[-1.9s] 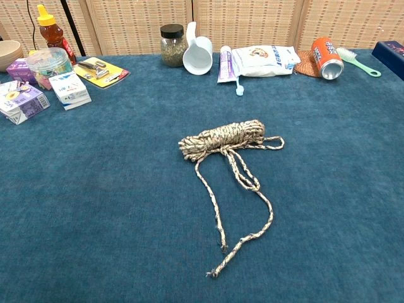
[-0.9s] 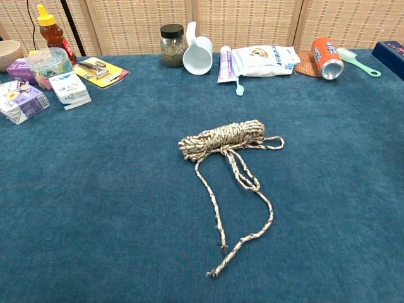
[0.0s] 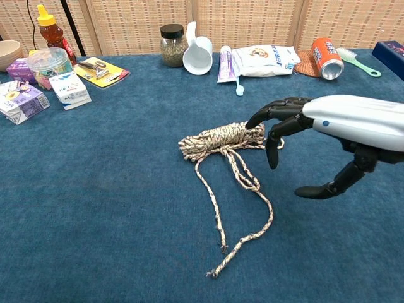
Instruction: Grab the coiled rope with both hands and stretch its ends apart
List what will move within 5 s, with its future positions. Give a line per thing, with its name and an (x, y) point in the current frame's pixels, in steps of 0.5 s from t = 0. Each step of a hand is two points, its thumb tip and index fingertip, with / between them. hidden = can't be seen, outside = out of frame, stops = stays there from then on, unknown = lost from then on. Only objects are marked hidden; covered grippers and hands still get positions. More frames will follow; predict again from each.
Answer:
right robot hand: (296, 192)/(273, 167) (271, 210)/(252, 192) (268, 222)/(253, 210) (271, 225)/(259, 215) (269, 222)/(262, 216) (270, 222)/(264, 218) (272, 223)/(267, 219) (272, 224)/(267, 220) (272, 224)/(268, 220) (273, 214)/(268, 210) (281, 199)/(276, 196)

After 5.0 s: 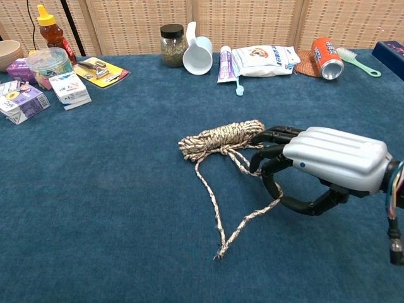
coiled speckled rope: (229, 150) (229, 150) (231, 149) (232, 149) (234, 149) (236, 149) (237, 150) stops
left robot hand: outside (0, 140)/(14, 102) (19, 150)/(48, 117) (70, 162)/(101, 143) (125, 171)/(151, 161) (168, 179)/(193, 174) (187, 187)/(211, 182) (196, 191)/(218, 186) (202, 192)/(219, 188) (204, 192)/(216, 188) (206, 192)/(214, 189)
right robot hand: (281, 199)/(276, 196) (291, 187)/(287, 183) (306, 179)/(301, 175) (315, 177)/(311, 173) (320, 176)/(315, 172) (326, 175)/(321, 171) (331, 176)/(326, 172) (331, 178)/(327, 174) (333, 178)/(328, 174) (334, 179)/(330, 175) (335, 181)/(331, 177)

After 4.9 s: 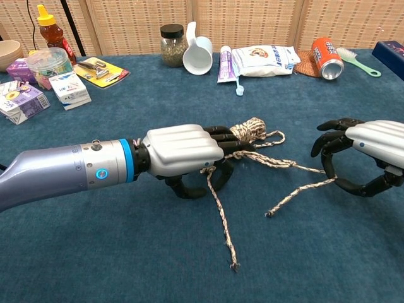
coiled speckled rope: (241, 151) (241, 151) (239, 151) (236, 150) (233, 149) (230, 148) (228, 142) (226, 137) (221, 131) (219, 129) (212, 122)
left robot hand: (206, 193)/(215, 189) (205, 191)/(211, 187) (205, 189)/(210, 187) (193, 179)/(198, 176) (175, 166)/(180, 162) (134, 142)/(139, 138) (105, 121)/(110, 117) (78, 104)/(82, 99) (56, 91)/(60, 86) (32, 81)/(35, 76) (12, 71)/(14, 67)
right robot hand: (335, 181)/(331, 177) (335, 181)/(331, 177) (335, 181)/(331, 177) (337, 177)/(332, 174) (339, 172)/(334, 169) (345, 163)/(340, 159) (355, 149)/(350, 146) (368, 140)/(363, 136) (381, 135)/(377, 131) (395, 131)/(391, 127) (401, 125)/(398, 121)

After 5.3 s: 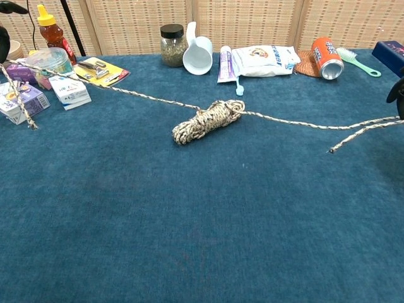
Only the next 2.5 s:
coiled speckled rope: (207, 119) (207, 119) (208, 125) stops
left robot hand: (0, 66)/(1, 61) (23, 65)/(27, 60) (78, 83)/(105, 61) (69, 88)/(105, 32) outside outside
right robot hand: (403, 122)/(403, 118) (377, 120)/(372, 116) (335, 129)/(314, 114) (360, 135)/(328, 68) (403, 144)/(395, 81) outside

